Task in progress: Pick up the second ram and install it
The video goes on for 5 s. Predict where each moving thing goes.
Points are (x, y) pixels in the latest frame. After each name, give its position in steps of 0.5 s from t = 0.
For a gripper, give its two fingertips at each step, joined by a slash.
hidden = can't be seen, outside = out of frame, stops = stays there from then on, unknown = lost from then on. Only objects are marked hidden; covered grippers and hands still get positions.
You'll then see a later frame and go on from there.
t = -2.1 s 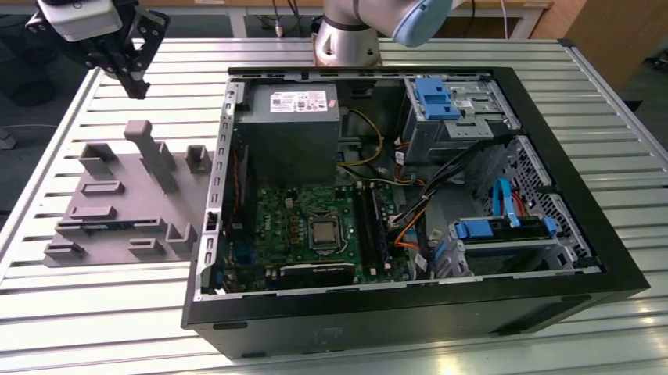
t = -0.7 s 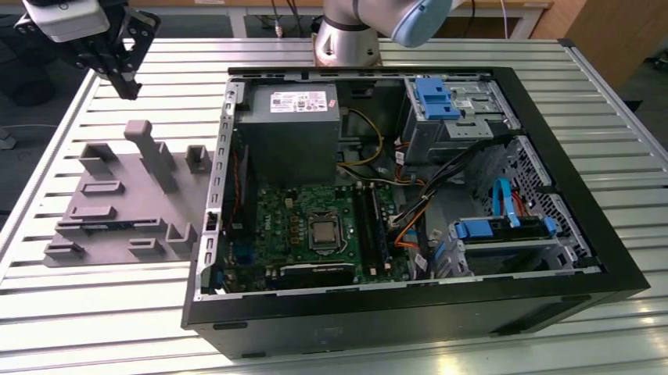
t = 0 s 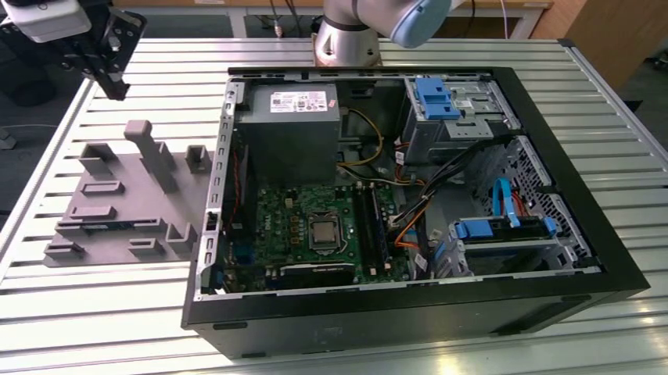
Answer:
gripper: (122, 99)/(122, 99) (117, 102)/(116, 102) (109, 108)/(109, 108) (101, 114)/(101, 114) (90, 119)/(90, 119) (82, 124)/(81, 124) (73, 130)/(72, 130) (62, 134)/(61, 134) (58, 136)/(57, 136) stops

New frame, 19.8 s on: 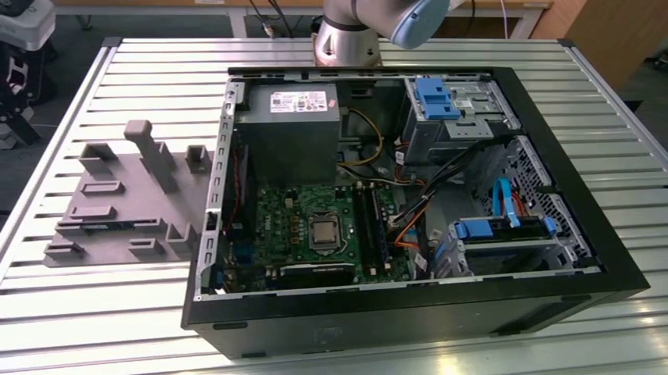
gripper: (36, 143)/(36, 144) (37, 144)/(36, 144) (38, 144)/(38, 144) (39, 145)/(38, 146) (39, 146)/(39, 147) (40, 148)/(40, 148) (40, 149)/(40, 149) (40, 149)/(40, 149) (43, 146)/(38, 153) (47, 139)/(36, 157) (49, 145)/(38, 164)

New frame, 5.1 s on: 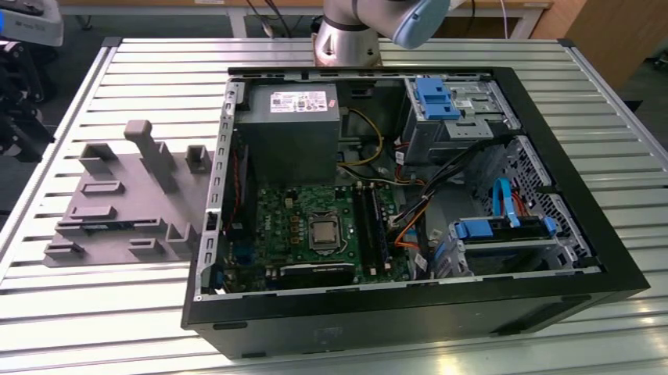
gripper: (50, 147)/(39, 165) (52, 152)/(41, 170) (53, 155)/(42, 173) (53, 155)/(43, 173) (53, 155)/(43, 174) (56, 155)/(43, 178) (58, 158)/(46, 181) (60, 161)/(49, 184) (62, 164)/(51, 187) (64, 167)/(54, 190) (66, 170)/(56, 193)

